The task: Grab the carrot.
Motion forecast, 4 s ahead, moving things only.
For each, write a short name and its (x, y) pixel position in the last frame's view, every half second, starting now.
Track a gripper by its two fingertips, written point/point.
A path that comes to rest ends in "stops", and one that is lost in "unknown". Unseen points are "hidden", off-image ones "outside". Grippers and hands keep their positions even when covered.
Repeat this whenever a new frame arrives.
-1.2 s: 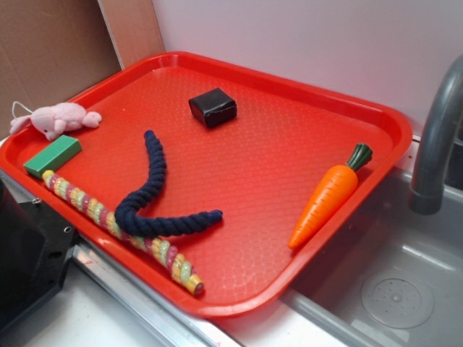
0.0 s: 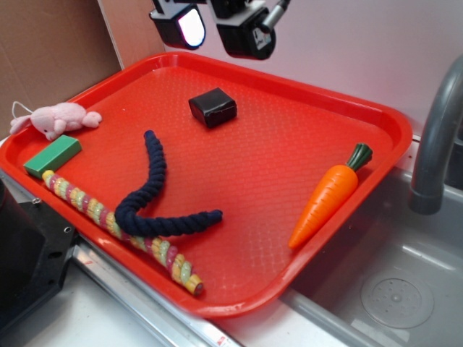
orange toy carrot: (330, 195) (330, 195) (330, 195) (328, 194) (315, 183) (307, 170) (313, 164) hidden hidden
robot's right gripper: (207, 47)/(259, 53) (208, 48)/(261, 54) (280, 139)/(329, 165) (303, 175)/(353, 200) (285, 173)/(332, 199) (271, 175)/(301, 199) (285, 169)/(306, 191) (200, 62)/(229, 75) outside

